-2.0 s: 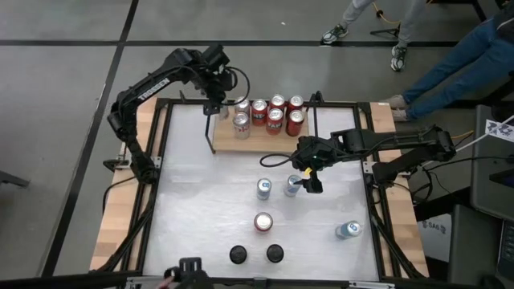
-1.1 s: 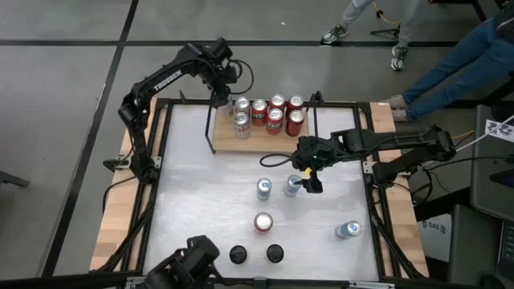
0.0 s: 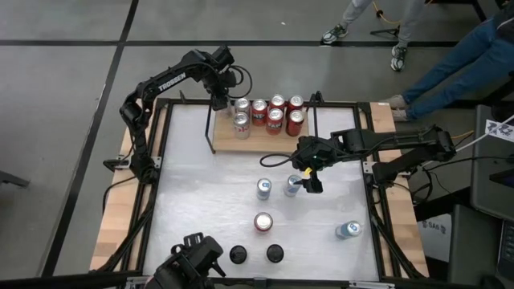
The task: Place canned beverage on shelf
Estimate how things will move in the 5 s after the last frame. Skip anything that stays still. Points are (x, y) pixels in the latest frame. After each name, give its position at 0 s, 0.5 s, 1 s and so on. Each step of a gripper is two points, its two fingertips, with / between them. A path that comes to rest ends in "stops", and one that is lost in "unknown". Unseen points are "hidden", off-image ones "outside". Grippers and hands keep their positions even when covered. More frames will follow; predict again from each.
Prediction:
robot's left gripper: (222, 92)/(224, 105) (221, 91)/(224, 104) (221, 94)/(224, 106) (218, 85)/(221, 99) (214, 79)/(219, 93) (218, 86)/(224, 101) (227, 109)/(229, 126) (230, 126)/(231, 144) (239, 139)/(237, 158) (238, 147)/(236, 167) (238, 149)/(236, 169)
robot's right gripper: (294, 183)/(291, 161) (294, 183)/(291, 161) (294, 183)/(291, 161) (294, 183)/(291, 161) (294, 183)/(291, 161) (294, 183)/(291, 161) (294, 188)/(291, 167) (290, 216)/(284, 192) (290, 257)/(284, 230) (281, 263)/(277, 236) (278, 266)/(274, 240)

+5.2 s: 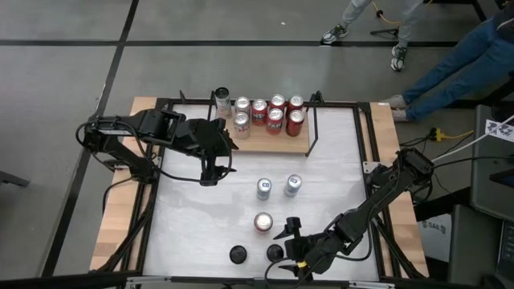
tall silver can with black top: (275, 253) (275, 253) (275, 253) (275, 253) (275, 252) (274, 250) (274, 244) (265, 222) (250, 191) (238, 173) (231, 174)
robot's left gripper: (238, 149)/(236, 169) (238, 149)/(236, 169) (238, 149)/(236, 169) (238, 149)/(236, 169) (238, 149)/(236, 169) (238, 149)/(236, 169) (238, 149)/(236, 169) (212, 142)/(211, 163) (191, 136)/(194, 154) (201, 148)/(207, 163) (206, 149)/(214, 161)
robot's right gripper: (278, 265)/(274, 239) (276, 264)/(273, 238) (275, 264)/(272, 240) (272, 264)/(269, 240) (271, 260)/(269, 243) (272, 258)/(269, 243) (277, 254)/(273, 238) (261, 225)/(253, 210) (248, 182)/(240, 168) (240, 179)/(233, 167) (235, 183)/(228, 171)

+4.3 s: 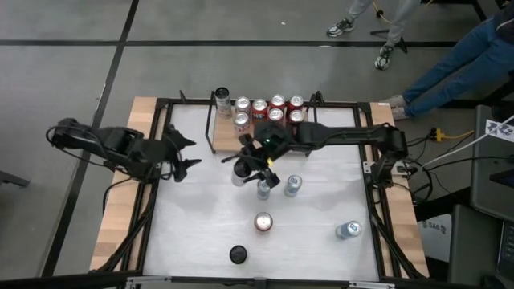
tall silver can with black top: (240, 173) (234, 174) (227, 175) (225, 175) (224, 175) (224, 174) stops
robot's left gripper: (197, 143)/(201, 159) (208, 149)/(215, 162) (207, 151)/(214, 161) (206, 152)/(214, 163) (211, 155)/(219, 165) (213, 157)/(220, 168) (211, 154)/(219, 165) (213, 156)/(220, 166) (213, 159)/(220, 170) (214, 165)/(220, 177) (214, 165)/(219, 177)
robot's right gripper: (243, 179)/(235, 166) (238, 181)/(231, 170) (228, 181)/(222, 170) (224, 183)/(218, 171) (225, 183)/(219, 172) (226, 181)/(220, 165) (226, 181)/(220, 165) (226, 179)/(221, 162) (232, 176)/(228, 160) (233, 170)/(231, 153) (234, 173)/(232, 156)

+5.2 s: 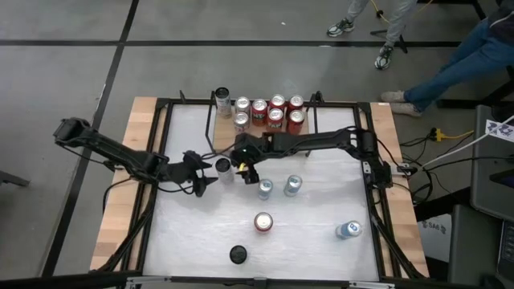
robot's left gripper: (213, 166)/(219, 178) (213, 168)/(216, 180) (210, 153)/(213, 168) (220, 154)/(224, 171) (224, 153)/(228, 169) (224, 156)/(228, 172) (223, 159)/(228, 174) (223, 159)/(230, 173) (222, 160)/(230, 172) (226, 161)/(230, 171) (229, 155)/(231, 166)
robot's right gripper: (236, 173)/(233, 156) (239, 168)/(236, 150) (260, 168)/(256, 149) stops

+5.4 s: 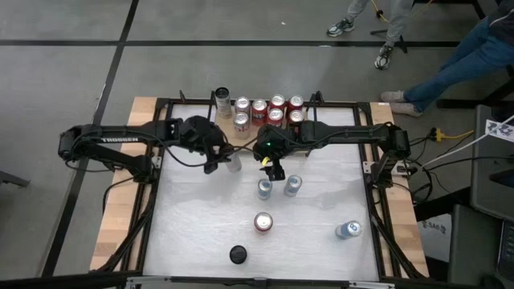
tall silver can with black top: (230, 158) (225, 140) (222, 130) (222, 127) (222, 120) (221, 111) (222, 115) stops
robot's left gripper: (230, 147)/(231, 159) (225, 131)/(227, 143) (220, 119)/(223, 131) (221, 117)/(223, 129) (219, 111)/(221, 122) (220, 100)/(221, 112) (225, 107)/(226, 118) (224, 108)/(225, 119) (224, 108)/(225, 121) (223, 106)/(224, 119) (221, 102)/(222, 116)

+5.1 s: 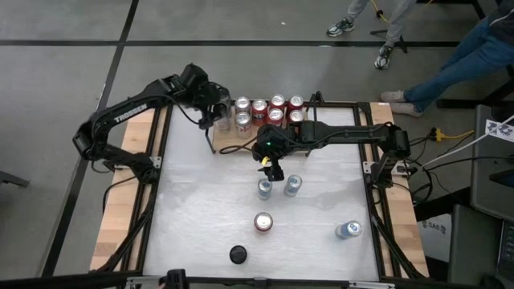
robot's left gripper: (220, 102)/(222, 115) (216, 98)/(218, 113) (216, 109)/(218, 124) (220, 131)/(219, 147) (221, 141)/(219, 157) (221, 145)/(219, 161) stops
robot's right gripper: (258, 170)/(256, 151) (258, 170)/(256, 151) (259, 170)/(256, 152) (259, 179)/(255, 160) (267, 215)/(256, 196) (264, 234)/(258, 212) (258, 231)/(258, 210) (258, 232)/(258, 212) stops

